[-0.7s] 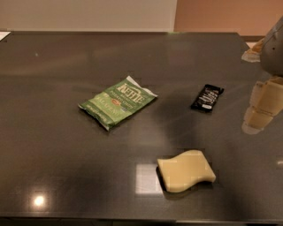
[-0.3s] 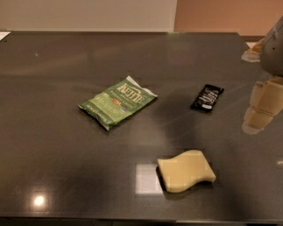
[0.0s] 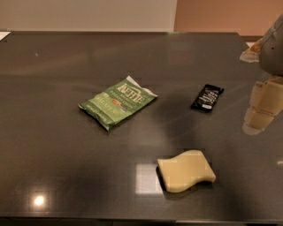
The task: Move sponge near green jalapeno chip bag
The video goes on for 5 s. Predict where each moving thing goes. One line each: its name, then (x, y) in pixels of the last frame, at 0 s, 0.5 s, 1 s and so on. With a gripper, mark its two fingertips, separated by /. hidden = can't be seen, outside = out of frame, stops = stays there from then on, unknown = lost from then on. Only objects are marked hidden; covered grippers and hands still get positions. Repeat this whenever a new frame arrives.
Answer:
yellow sponge: (186, 171) (186, 171) (186, 171) (186, 171) (186, 171) (186, 171) (186, 172) (186, 172) (178, 163) (167, 150) (155, 133)
robot gripper: (241, 58)/(250, 132) (225, 72)/(244, 149) (208, 92)/(237, 173) (194, 111)/(229, 196) (185, 122)/(221, 206) (180, 129)/(216, 212) (181, 141)/(206, 200) (183, 151)/(196, 184) (177, 145)/(188, 173) (168, 134)/(175, 158) (157, 119)/(162, 140)

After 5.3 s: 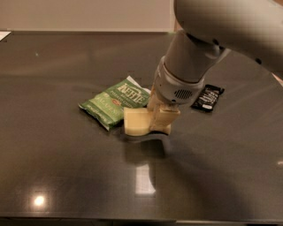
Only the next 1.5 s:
robot gripper: (149, 109)/(153, 128) (149, 101)/(154, 131) (149, 93)/(156, 133) (149, 87)/(157, 135)

